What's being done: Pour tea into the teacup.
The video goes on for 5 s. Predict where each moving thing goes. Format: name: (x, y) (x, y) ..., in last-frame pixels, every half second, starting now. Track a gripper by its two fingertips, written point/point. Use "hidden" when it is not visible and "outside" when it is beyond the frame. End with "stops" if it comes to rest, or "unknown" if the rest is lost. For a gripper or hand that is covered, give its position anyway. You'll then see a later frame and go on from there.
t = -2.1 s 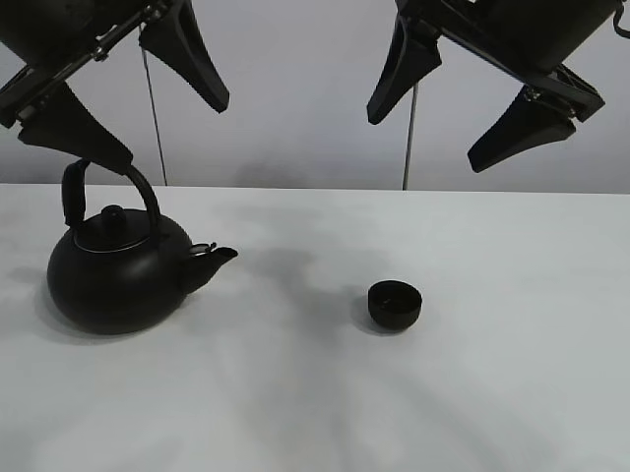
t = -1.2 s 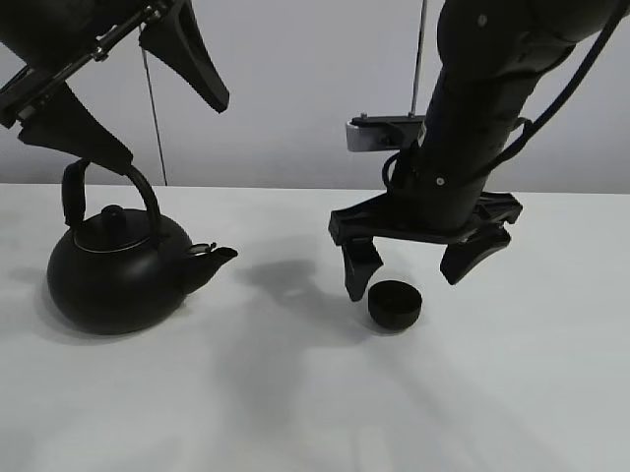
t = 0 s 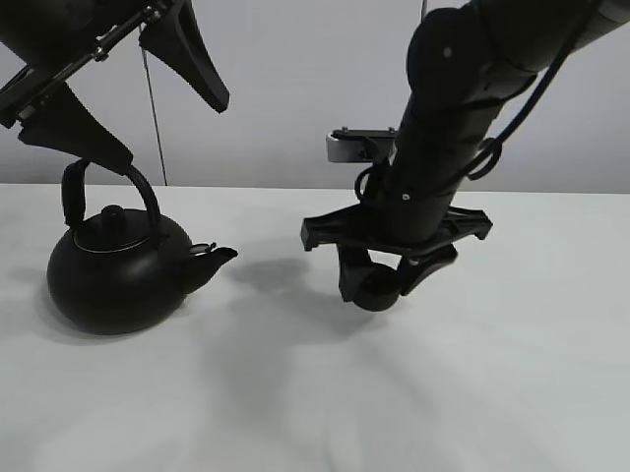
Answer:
small black teacup: (375, 287) (337, 287) (328, 312) (328, 315) stops
right gripper: (346, 299)/(404, 293) (307, 300)/(364, 293) (299, 327)/(356, 318) (298, 330)/(356, 321) (289, 334)/(365, 322) (414, 256)/(480, 244) (598, 146)/(628, 138) outside outside outside outside

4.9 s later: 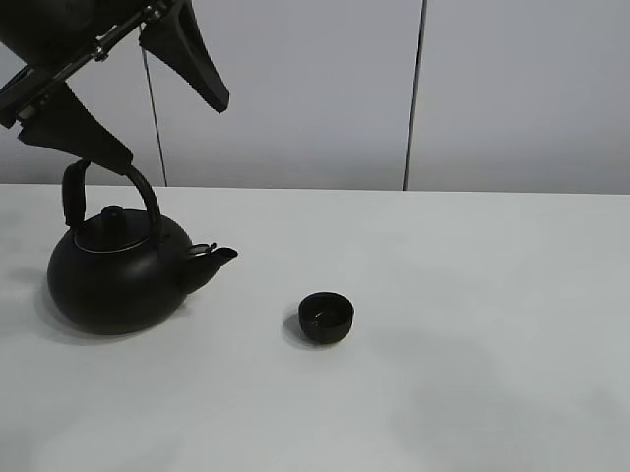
left gripper: (127, 170)/(223, 108) (130, 160)/(224, 101) outside outside (30, 224)/(63, 194) (46, 225)/(77, 200) (72, 228)/(99, 204) (94, 225)/(111, 202) (90, 221)/(102, 198) (92, 217)/(98, 191) (101, 214)/(108, 186)

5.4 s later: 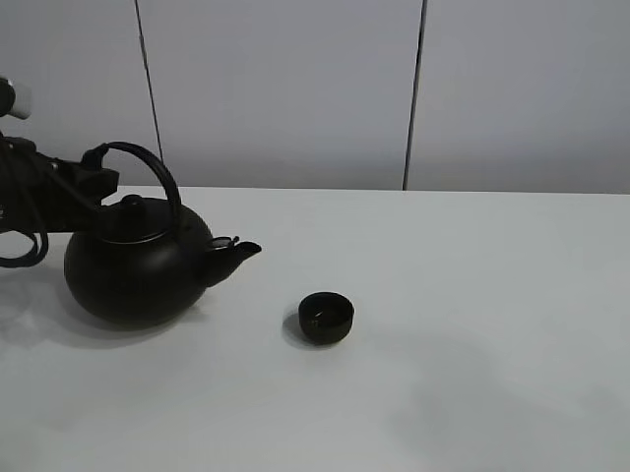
black teapot: (145, 250) (170, 243) (196, 240) (213, 246) (212, 250) (217, 250) (221, 248) (228, 239) (219, 215) (163, 183) (117, 225)
left gripper: (108, 211)/(116, 181) (138, 205)/(146, 175) (170, 202)/(179, 170) (193, 208)/(203, 172) (195, 215)/(206, 176) (202, 214)/(213, 175) (208, 212)/(218, 174) (213, 203)/(219, 167) (196, 176)/(194, 147) (131, 138)/(121, 119) (76, 178)/(65, 162)

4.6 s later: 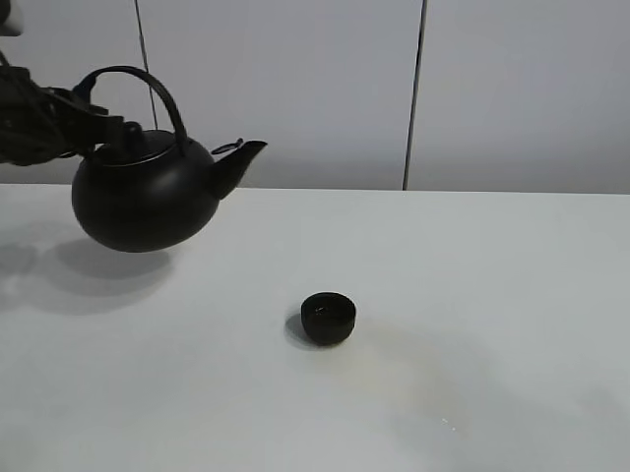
black teapot: (152, 177) (108, 237) (83, 280) (83, 290) (85, 296) stops
left gripper: (118, 131)/(106, 113) (65, 190)/(54, 175) (45, 238)/(35, 211) (47, 248)/(37, 220) (51, 252)/(46, 223) (47, 259)/(54, 227) outside outside outside outside outside

